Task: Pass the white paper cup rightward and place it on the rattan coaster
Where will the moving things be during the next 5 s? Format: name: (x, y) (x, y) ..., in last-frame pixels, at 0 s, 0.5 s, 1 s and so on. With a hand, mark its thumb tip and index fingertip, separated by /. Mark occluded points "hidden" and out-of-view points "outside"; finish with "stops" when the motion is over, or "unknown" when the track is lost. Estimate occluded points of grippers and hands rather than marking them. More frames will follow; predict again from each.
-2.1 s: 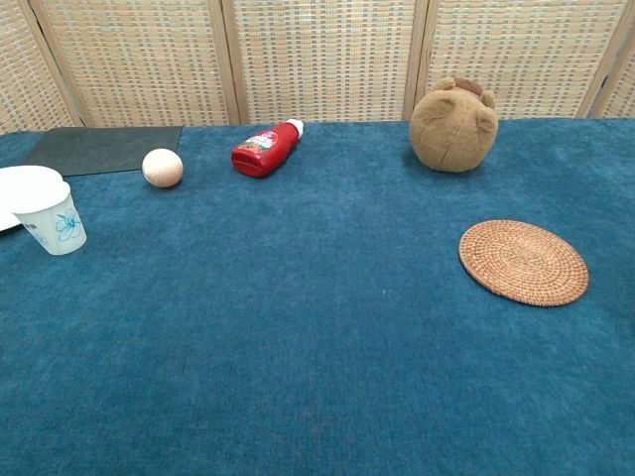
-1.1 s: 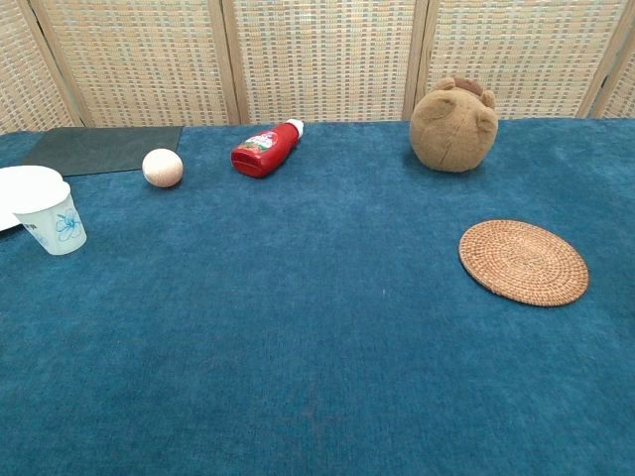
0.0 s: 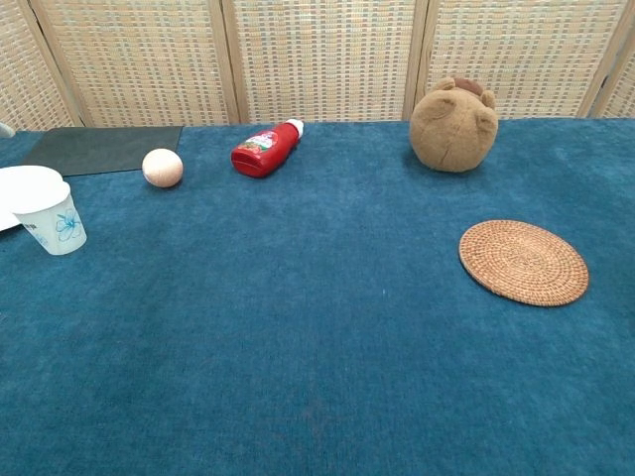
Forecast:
white paper cup with blue flower print: (49, 217) (49, 217) (48, 217) (42, 219) (70, 203) (147, 179) (253, 185) (321, 207) (357, 221) stops
left robot hand: (0, 203)/(13, 134) (16, 226)/(73, 153) (28, 234)/(73, 191) (30, 227)/(59, 193) (60, 210)/(85, 176) (137, 187)/(167, 148) (243, 194)/(271, 157) (301, 219)/(339, 170) (334, 224)/(373, 164) (331, 166)/(319, 122) (136, 181)/(163, 69)

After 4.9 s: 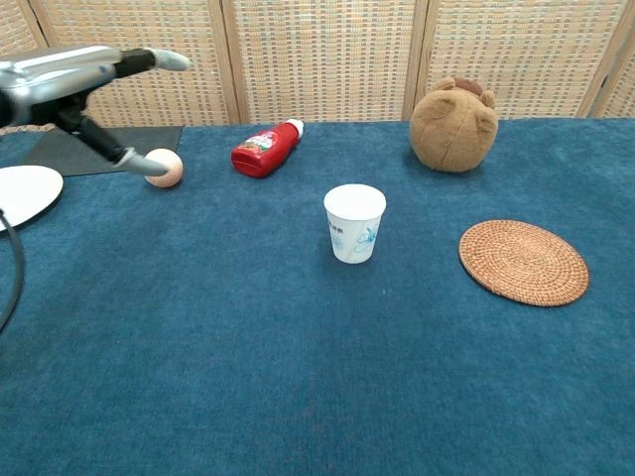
white paper cup with blue flower print: (354, 222) (354, 222) (354, 222) (354, 222) (354, 222) (354, 222) (354, 222) (359, 227) (379, 205) (498, 204) (535, 214)
left robot hand: (167, 171)/(189, 64) (35, 217)/(75, 82) outside outside outside outside outside outside outside outside outside
right robot hand: outside outside outside (483, 206)/(422, 87) (384, 225)/(331, 128) (369, 242)/(323, 162) (367, 250)/(330, 190) (365, 250)/(343, 201) (386, 229)/(364, 178) (503, 228)/(481, 175) (538, 239)/(517, 186)

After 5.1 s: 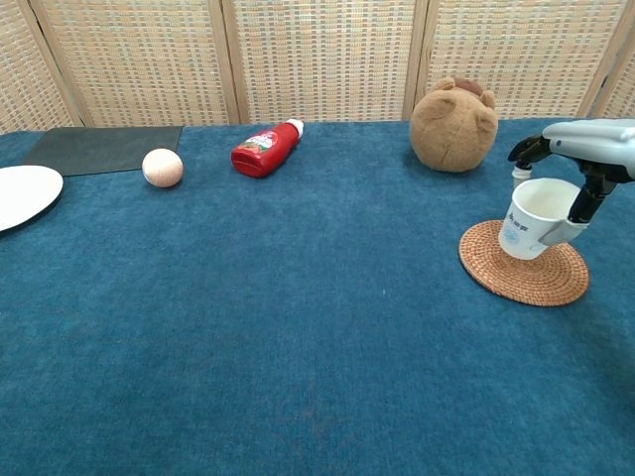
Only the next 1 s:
white paper cup with blue flower print: (538, 217) (525, 224) (523, 225)
right robot hand: (541, 242)/(520, 188) (539, 249)/(501, 187) (588, 247)/(541, 158)

